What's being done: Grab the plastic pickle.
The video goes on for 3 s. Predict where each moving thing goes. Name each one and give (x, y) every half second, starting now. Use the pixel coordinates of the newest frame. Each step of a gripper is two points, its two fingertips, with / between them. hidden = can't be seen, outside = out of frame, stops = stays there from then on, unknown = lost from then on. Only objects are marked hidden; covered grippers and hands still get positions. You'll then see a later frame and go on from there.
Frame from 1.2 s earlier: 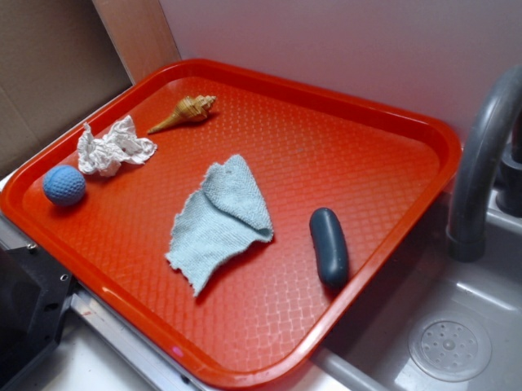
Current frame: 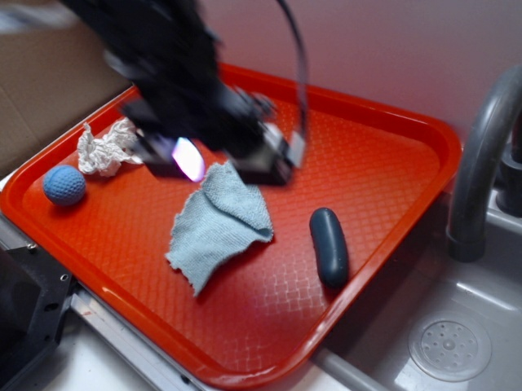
dark green plastic pickle: (329, 248) (329, 248) (329, 248) (313, 253) (286, 261) (223, 167) (157, 40)
robot's right gripper: (212, 168)/(284, 171) (279, 222)/(352, 230) (315, 248)/(394, 252) (311, 261)/(372, 265) (280, 268)/(321, 272) (239, 185)/(267, 202) (157, 18)/(175, 32)

